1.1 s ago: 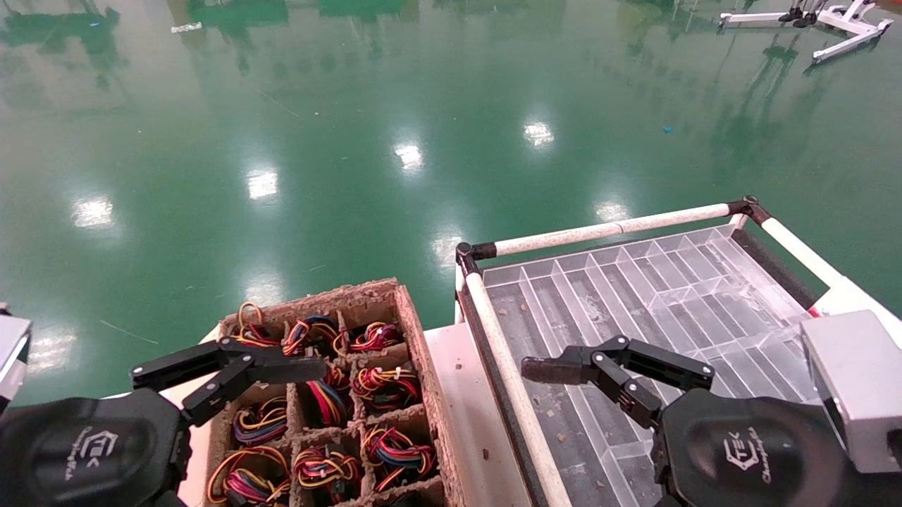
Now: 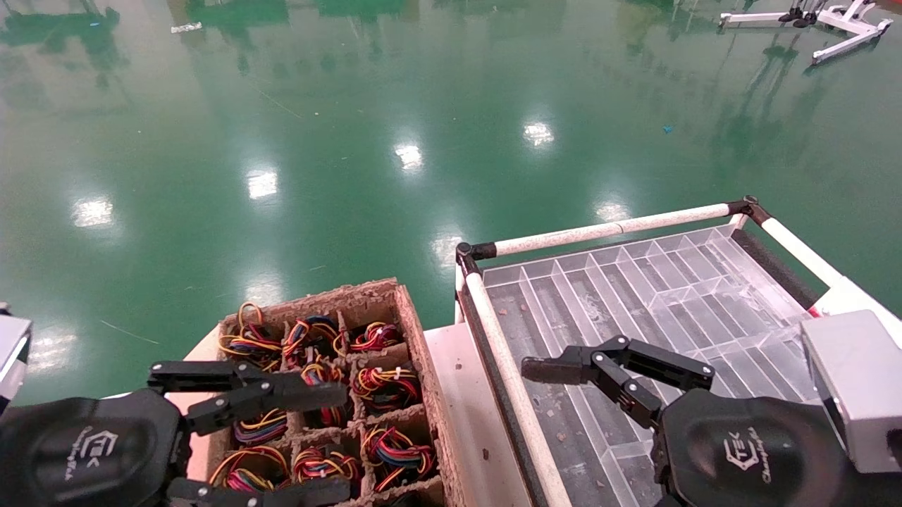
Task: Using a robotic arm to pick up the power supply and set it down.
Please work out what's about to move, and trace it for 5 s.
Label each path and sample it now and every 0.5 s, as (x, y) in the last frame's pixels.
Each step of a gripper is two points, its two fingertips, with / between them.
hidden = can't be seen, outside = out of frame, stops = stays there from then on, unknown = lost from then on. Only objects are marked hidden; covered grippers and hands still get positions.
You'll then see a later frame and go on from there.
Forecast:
silver power supply with black cables: hidden hidden hidden hidden hidden hidden hidden (413, 439) (473, 305) (511, 253) (541, 230)
left gripper: (347, 394)/(351, 489) (353, 419)/(355, 456) (354, 434)/(354, 442) (353, 430)/(354, 446) (352, 420)/(355, 455) (344, 393)/(348, 486) (330, 372)/(333, 506) stops
right gripper: (521, 368)/(527, 506) (511, 387)/(516, 506) (466, 442)/(471, 506) (410, 486)/(416, 506) (381, 501)/(388, 506) (384, 506)/(387, 506) (385, 506)/(386, 506) (399, 334)/(396, 345) (454, 141)/(447, 154) (496, 113)/(489, 124) (532, 127)/(527, 136)

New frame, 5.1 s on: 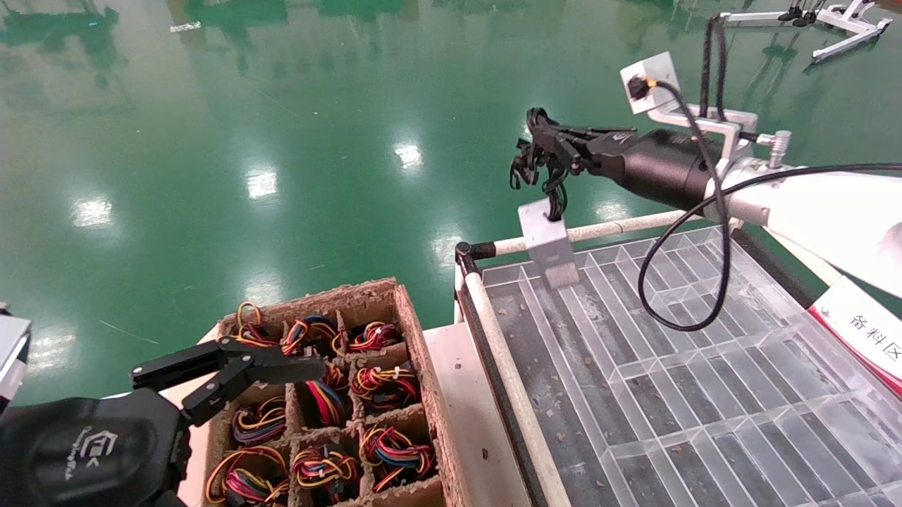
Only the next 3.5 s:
silver power supply with black cables: (547, 225) (504, 258) (499, 253) (504, 261) (508, 269) (505, 271) (502, 276) (500, 283)
right gripper: (540, 130)/(534, 138) (504, 142)/(499, 151) (496, 156)/(490, 165) (503, 167)/(497, 176) (510, 178)/(505, 187) (520, 180)/(498, 191) (536, 175)/(498, 191) (555, 166)/(505, 190)

